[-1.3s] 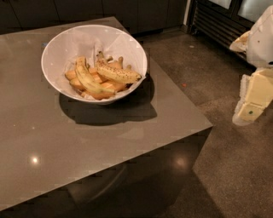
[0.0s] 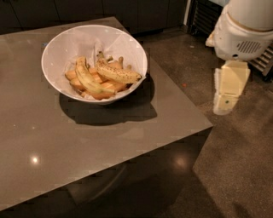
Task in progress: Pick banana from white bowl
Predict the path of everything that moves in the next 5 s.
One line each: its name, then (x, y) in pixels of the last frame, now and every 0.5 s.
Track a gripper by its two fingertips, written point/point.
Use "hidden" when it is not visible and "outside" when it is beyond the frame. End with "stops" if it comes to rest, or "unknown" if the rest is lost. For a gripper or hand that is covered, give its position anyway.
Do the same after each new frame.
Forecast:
robot gripper: (221, 112)/(207, 43) (215, 107)/(203, 40) (205, 99)/(194, 35) (190, 92)/(180, 31) (168, 88)/(161, 30) (146, 84)/(143, 28) (132, 82)/(131, 26) (124, 84)/(125, 28) (118, 83)/(122, 31) (118, 83)/(122, 34) (117, 84)/(121, 38)

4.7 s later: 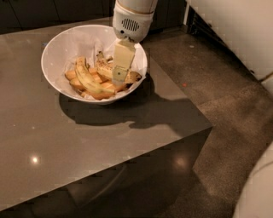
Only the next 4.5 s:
brown-spotted banana: (116, 72) (116, 72) (116, 72) (115, 71) (115, 70) (118, 67) (128, 63) (126, 61) stops
robot gripper: (118, 83)/(122, 35) (116, 85)/(121, 40) (114, 85)/(119, 48) (113, 86)/(118, 58) (112, 83)/(115, 67) (118, 80)/(121, 64) (130, 79)/(133, 60) (128, 76)/(130, 58) (131, 76)/(133, 57) (130, 77)/(132, 57)

